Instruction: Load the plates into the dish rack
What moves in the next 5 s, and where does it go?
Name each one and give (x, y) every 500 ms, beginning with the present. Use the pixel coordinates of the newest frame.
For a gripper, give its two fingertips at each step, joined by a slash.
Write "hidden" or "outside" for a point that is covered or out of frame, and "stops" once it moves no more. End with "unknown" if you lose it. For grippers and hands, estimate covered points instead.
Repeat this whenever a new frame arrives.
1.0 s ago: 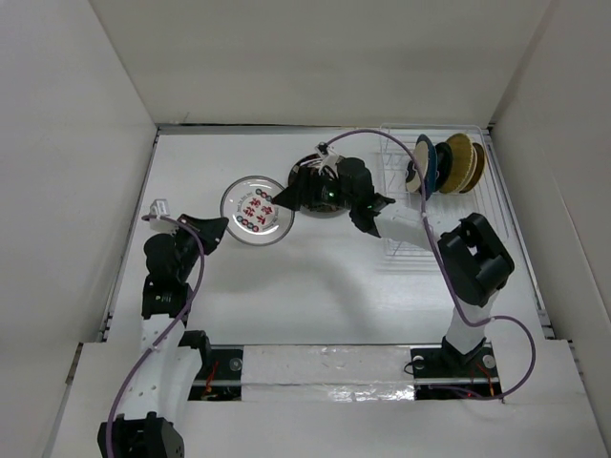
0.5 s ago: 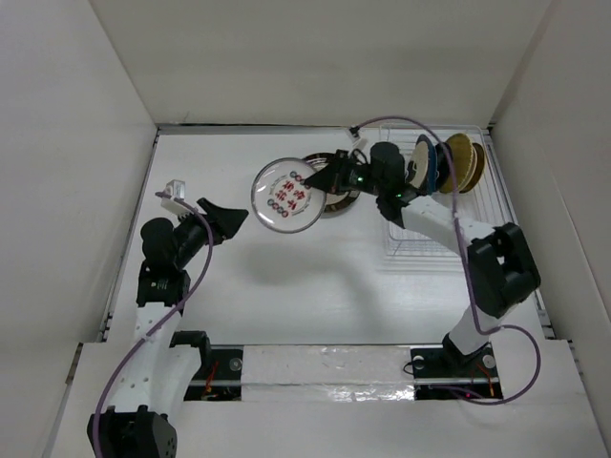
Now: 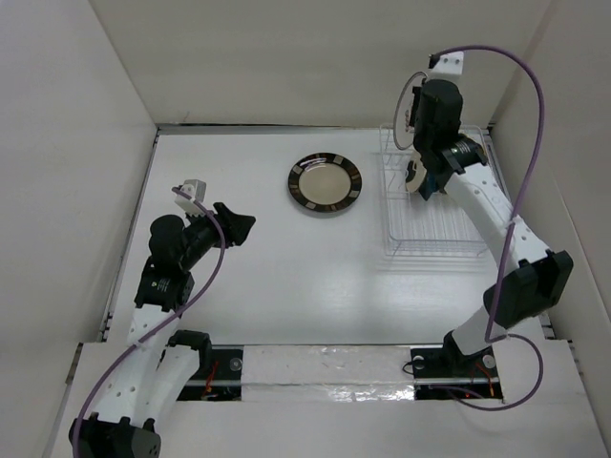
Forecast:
white plate with red characters: (411, 111) hidden (412, 163) stops
dark-rimmed beige plate: (325, 182) (325, 182) (325, 182) (325, 182) (325, 182) (325, 182) (328, 181) (314, 199) (315, 205) (320, 211) (323, 198)
robot's left gripper: (237, 216)/(252, 217) (235, 218)/(250, 218) (237, 220)/(252, 219) (247, 204)/(262, 200) (269, 194)/(285, 186) (289, 195)/(298, 187) (303, 193)/(304, 191) (286, 207)/(287, 206) (284, 211)/(285, 210) (287, 217)/(287, 216) (264, 203)/(276, 200)
robot's right gripper: (425, 102)/(426, 102) (423, 133)/(424, 133) (403, 154)/(424, 151) (381, 158)/(406, 161) (347, 208)/(366, 206) (345, 209)/(363, 207) (344, 210)/(361, 208) (336, 214)/(360, 211) (352, 199)/(375, 203) (336, 209)/(340, 209) (344, 193)/(345, 193)

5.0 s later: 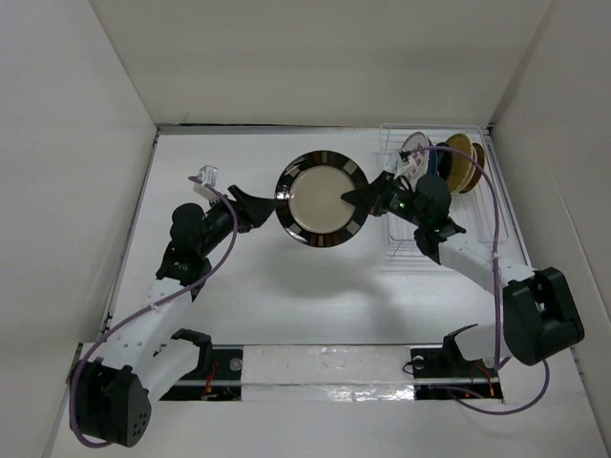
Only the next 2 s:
dark-rimmed beige plate: (323, 198) (424, 123) (413, 134) (407, 149) (404, 163)
robot's left gripper: (264, 203)/(276, 200) (250, 199)/(265, 197) (256, 203)/(271, 200) (255, 205)/(270, 201) (249, 201)/(266, 197)
robot's right gripper: (344, 193)/(345, 193) (438, 125)/(441, 126) (426, 135)/(429, 135) (416, 144)/(421, 144) (411, 115)/(439, 119)

